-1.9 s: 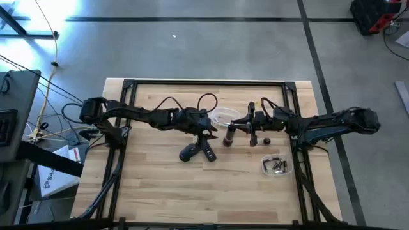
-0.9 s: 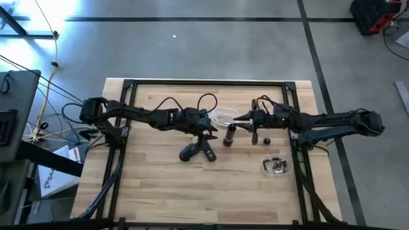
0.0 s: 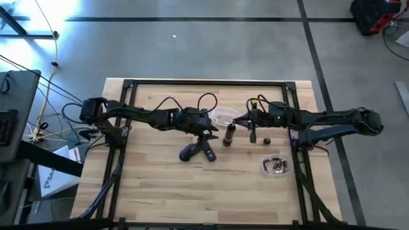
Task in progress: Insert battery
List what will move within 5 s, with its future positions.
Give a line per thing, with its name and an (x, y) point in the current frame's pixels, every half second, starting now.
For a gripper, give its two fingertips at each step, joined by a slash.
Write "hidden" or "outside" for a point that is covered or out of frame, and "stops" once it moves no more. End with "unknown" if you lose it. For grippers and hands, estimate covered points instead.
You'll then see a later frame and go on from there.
small battery: (267, 161) (267, 161) (267, 161) (267, 161) hidden hidden hidden hidden hidden hidden (247, 137)
left gripper: (219, 137)/(219, 130) (219, 137)/(219, 130) (219, 137)/(219, 130) (216, 141)/(215, 134) (215, 150)/(214, 143) (215, 162)/(213, 156) (212, 170)/(209, 164) (212, 171)/(208, 164) (209, 175)/(208, 167) (208, 170)/(207, 162) (207, 159)/(206, 151)
right gripper: (233, 120)/(233, 122) (230, 121)/(230, 123) (229, 121)/(229, 123) (242, 128)/(242, 130) (252, 138)/(253, 142) (262, 152)/(263, 158) (263, 158)/(267, 164) (263, 160)/(265, 164) (263, 160)/(265, 163) (261, 153)/(262, 155) (251, 139)/(251, 142)

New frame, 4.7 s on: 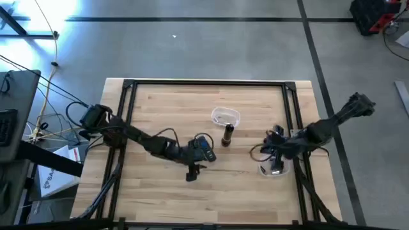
black remote control: (206, 149) (206, 149) (206, 149) (206, 149) (204, 149) (204, 149) (204, 150) (204, 151) (204, 151) (201, 154) (198, 156)
small battery: hidden (246, 135) (236, 132) (224, 134) (225, 145) hidden hidden hidden hidden hidden hidden
left gripper: (207, 167)/(206, 160) (208, 154)/(206, 146) (212, 144)/(212, 136) (219, 141)/(219, 132) (222, 140)/(222, 130) (216, 148)/(216, 138) (214, 152)/(214, 143) (215, 154)/(214, 146) (215, 157)/(215, 148) (208, 164)/(208, 155) (197, 172)/(199, 163)
right gripper: (260, 150)/(261, 152) (245, 133)/(245, 136) (236, 130)/(236, 133) (224, 132)/(224, 135) (224, 135)/(224, 138) (237, 148)/(238, 151) (237, 152)/(238, 154) (233, 152)/(234, 155) (229, 152)/(230, 155) (222, 159)/(221, 163) (218, 165)/(216, 170)

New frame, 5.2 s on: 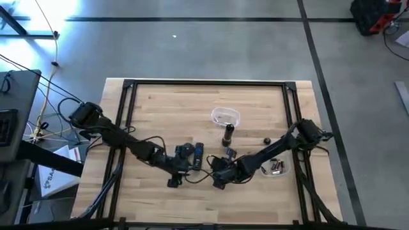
small battery: hidden hidden hidden hidden hidden (225, 137) (226, 133) (227, 127) stops
left gripper: (190, 175)/(193, 167) (190, 176)/(192, 169) (189, 178)/(191, 170) (189, 178)/(191, 170) (192, 177)/(193, 168) (201, 151)/(201, 147) (208, 137)/(208, 132) (213, 133)/(213, 125) (215, 133)/(215, 124) stops
right gripper: (219, 165)/(216, 171) (219, 167)/(216, 172) (218, 166)/(215, 171) (216, 167)/(215, 170) (213, 167)/(213, 169) (220, 146)/(220, 149) (225, 131)/(225, 135) (227, 125)/(227, 129) stops

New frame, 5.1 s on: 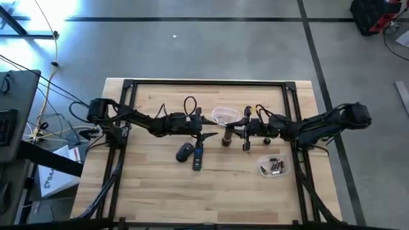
small battery: (226, 127) (217, 141) hidden hidden hidden hidden (210, 135) (212, 142) (214, 141) (214, 140) (216, 137)
left gripper: (218, 133)/(218, 124) (219, 133)/(219, 124) (210, 134)/(209, 126) (202, 140)/(201, 132) (203, 143)/(202, 137) (203, 142)/(202, 139) (210, 137)/(210, 135) (211, 144)/(213, 141) (212, 144)/(214, 140) (213, 143)/(214, 139) (213, 140)/(214, 134)
right gripper: (226, 125)/(226, 128) (226, 125)/(226, 129) (233, 127)/(231, 133) (237, 135)/(236, 141) (238, 137)/(237, 141) (238, 136)/(236, 141) (232, 137)/(231, 142) (217, 139)/(216, 148) (211, 139)/(210, 147) (211, 137)/(210, 145) (216, 134)/(215, 139)

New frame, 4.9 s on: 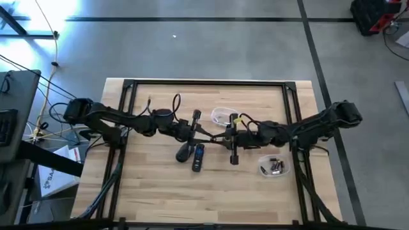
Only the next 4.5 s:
small battery: (213, 139) (228, 127) (228, 126) (228, 125) (228, 125) (228, 125) (226, 125) (227, 125) (228, 125) hidden
left gripper: (212, 142)/(214, 137) (215, 132)/(215, 125) (217, 129)/(218, 122) stops
right gripper: (213, 137)/(212, 142) (228, 125)/(227, 128) stops

